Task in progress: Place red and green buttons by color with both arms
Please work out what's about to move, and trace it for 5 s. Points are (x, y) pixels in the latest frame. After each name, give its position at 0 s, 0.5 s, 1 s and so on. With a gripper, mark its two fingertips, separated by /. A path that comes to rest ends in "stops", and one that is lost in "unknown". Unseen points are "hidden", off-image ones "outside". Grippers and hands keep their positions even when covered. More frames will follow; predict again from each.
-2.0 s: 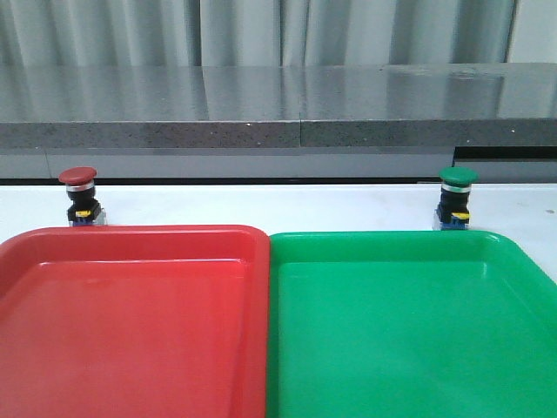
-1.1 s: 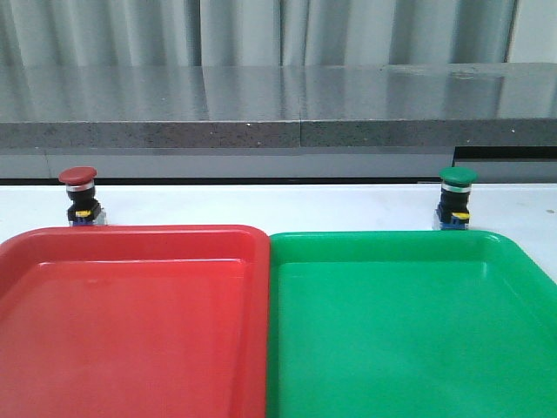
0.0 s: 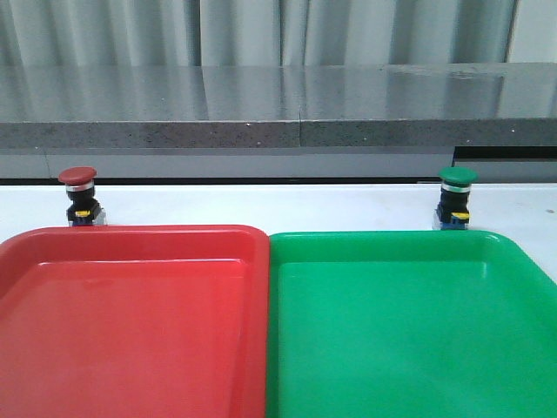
red push button: (83, 198) (83, 198) (83, 198) (83, 198) (83, 198) (83, 198) (83, 198) (84, 157) (97, 195) (111, 233) (118, 252)
left gripper: outside outside outside (0, 80)/(36, 78) (34, 150)/(111, 150) (51, 184)/(122, 186) (64, 186)/(102, 188) (64, 139)/(103, 138) (74, 176)/(116, 173) (84, 212)/(129, 208) (79, 240)/(147, 233)

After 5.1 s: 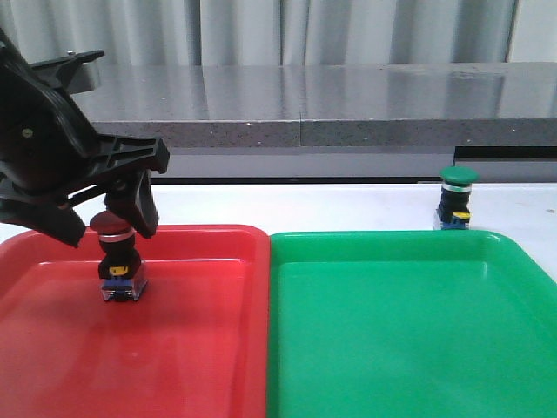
left gripper: (77, 246)/(151, 237) (66, 199)/(150, 185) (0, 87)/(50, 77) outside outside outside outside outside outside outside outside

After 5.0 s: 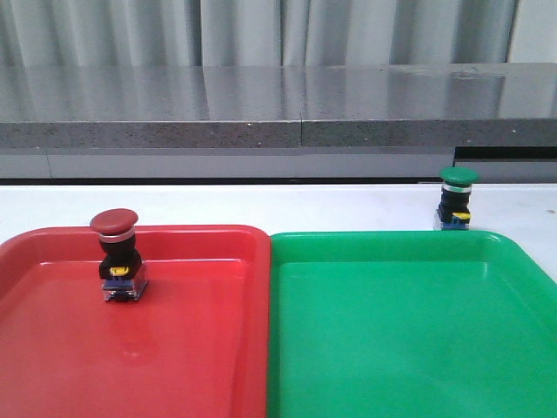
green push button: (455, 199) (455, 199) (455, 199) (455, 199) (455, 199) (455, 199) (455, 199) (455, 199) (455, 199) (453, 203) (444, 220)
right gripper: outside outside outside outside outside outside outside (453, 124)/(527, 126) (424, 175)/(485, 176) (431, 190)/(470, 190) (420, 205)/(462, 204)

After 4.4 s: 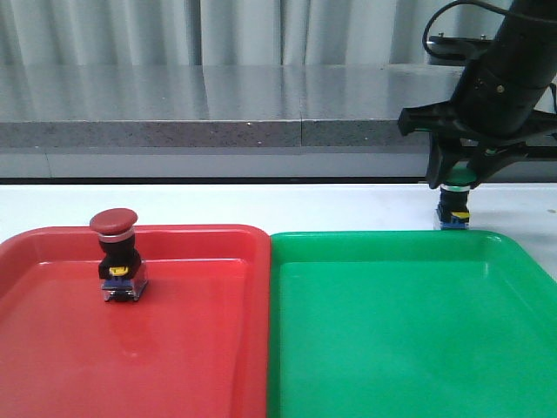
green push button: (455, 199) (446, 217) (437, 234) (427, 252) stops
right gripper: (433, 187)/(472, 187) (422, 202)/(464, 201) (412, 217)/(456, 215) (402, 232)/(448, 229) (397, 232)/(451, 227) (393, 162)/(459, 162) (496, 30)/(555, 31) outside outside outside outside

